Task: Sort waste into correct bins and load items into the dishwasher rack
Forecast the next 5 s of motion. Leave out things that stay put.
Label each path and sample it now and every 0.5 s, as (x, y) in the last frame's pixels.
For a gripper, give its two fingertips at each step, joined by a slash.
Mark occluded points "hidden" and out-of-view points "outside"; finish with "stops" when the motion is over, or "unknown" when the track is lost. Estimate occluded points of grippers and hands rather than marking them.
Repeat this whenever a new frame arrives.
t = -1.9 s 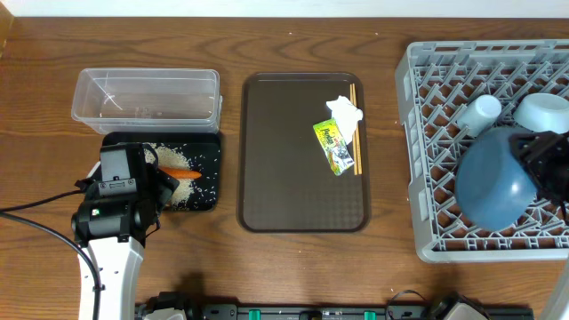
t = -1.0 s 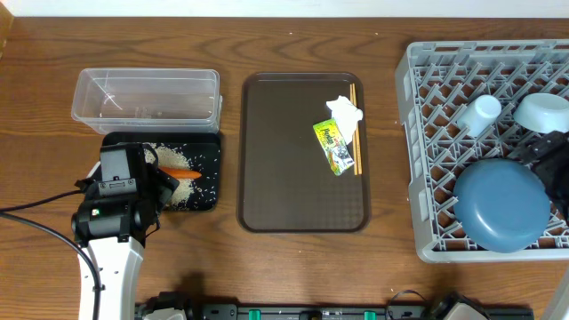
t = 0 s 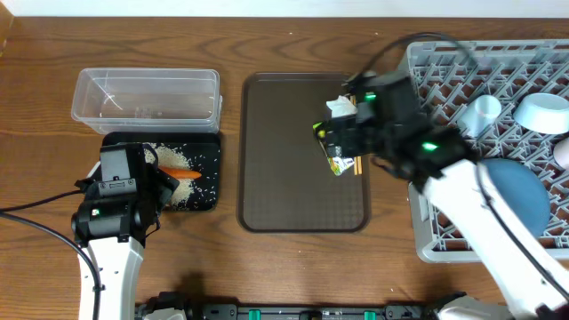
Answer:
robot's left gripper: (130, 219)/(159, 181) (130, 219)/(159, 181) (130, 219)/(159, 181) (139, 211)/(166, 172) (201, 193)/(230, 165) (265, 189)/(301, 174) (282, 153)/(326, 146) (298, 151)/(340, 148) (321, 158)/(361, 156) (315, 159)/(354, 157) (330, 157)/(336, 157)
robot's right gripper: (317, 132)/(357, 124) (339, 117)/(384, 115) (474, 103)/(522, 127) (483, 105)/(530, 130) stops

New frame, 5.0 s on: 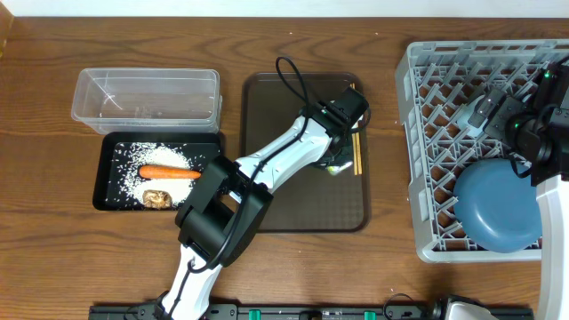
yellow-green snack wrapper: (333, 149) (307, 140) (265, 93) (164, 76) (150, 90) (168, 105) (175, 111) stops
robot's left gripper: (330, 157)/(336, 157) (305, 145)/(305, 145) (252, 92)/(253, 91) (152, 81)/(152, 80) (142, 96)/(142, 95) (140, 119)/(151, 77) (160, 90)/(183, 50) (263, 85)/(305, 75) (322, 100)/(362, 111) (326, 111)/(363, 123) (322, 113)/(358, 124)

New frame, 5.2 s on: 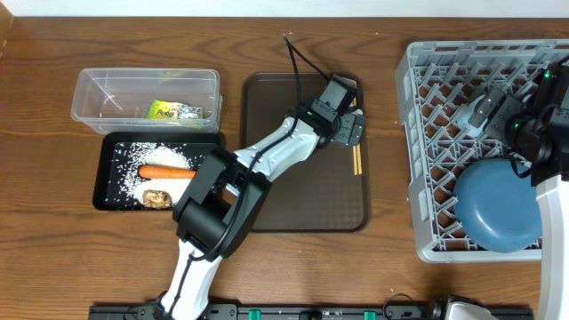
crumpled white napkin: (344, 119) (344, 119) (343, 119) hidden hidden hidden hidden (159, 111) stops
robot's left gripper: (321, 113)/(358, 124) (321, 118)/(353, 129) (332, 117)/(347, 122) (339, 119)/(340, 119) (333, 103)/(333, 103) (229, 58)/(230, 58) (151, 80)/(151, 79) (146, 98)/(157, 71) (144, 107)/(160, 69) (97, 73)/(133, 40) (48, 117)/(84, 79)

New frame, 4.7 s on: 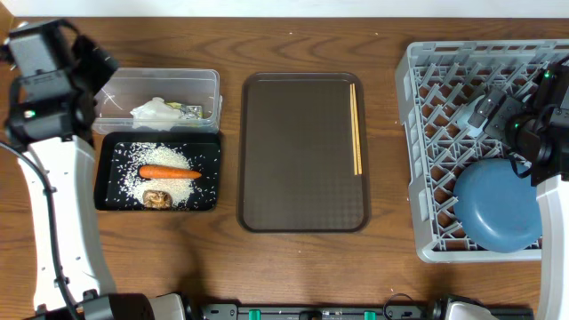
wooden chopstick: (353, 130) (353, 130) (353, 130) (353, 130) (353, 130) (353, 130) (352, 130) (349, 130) (345, 131) (338, 129) (337, 130)
robot's left gripper: (54, 93)/(90, 55) (48, 118)/(84, 80) stops
robot's right gripper: (482, 105)/(530, 131) (480, 103)/(527, 130) (404, 89)/(429, 103) (293, 124)/(331, 125) (310, 119)/(347, 121) (323, 132)/(358, 134) (320, 136)/(356, 138) (316, 138)/(350, 139) (326, 141)/(345, 143) (335, 142)/(335, 142) (336, 141)/(336, 141)

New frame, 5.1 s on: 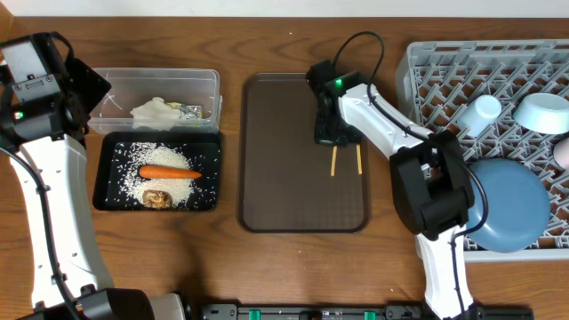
wooden chopstick: (337, 131) (343, 113) (385, 97) (436, 81) hidden hidden hidden hidden hidden hidden hidden
robot's right gripper: (337, 143)/(337, 143) (343, 123)/(343, 123) (407, 100)/(407, 100) (449, 94)/(449, 94) (435, 115)/(435, 115) (422, 117)/(447, 117) (394, 112)/(421, 112) (318, 110)/(348, 106) (320, 130)/(349, 128) (325, 131)/(355, 131) (329, 127)/(359, 128)

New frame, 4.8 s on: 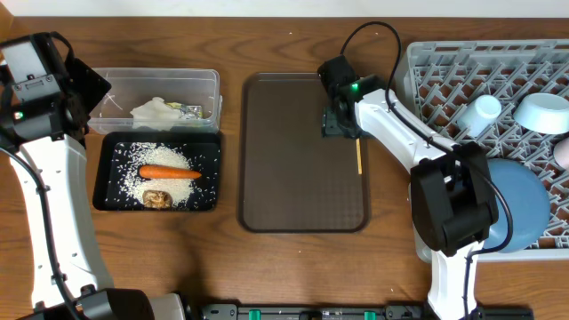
wooden chopstick: (357, 129) (356, 129) (355, 129) (352, 129) (349, 128) (347, 125) (348, 118) (350, 112) (390, 101) (430, 91) (424, 107)
robot's right gripper: (332, 128)/(363, 129) (328, 129)/(358, 130) (329, 136)/(358, 137) (331, 137)/(351, 137) (330, 136)/(349, 138) (344, 135)/(348, 136) (348, 136)/(348, 136) (353, 114)/(353, 114) (418, 92)/(418, 92) (431, 103)/(431, 103) (421, 112)/(442, 111)

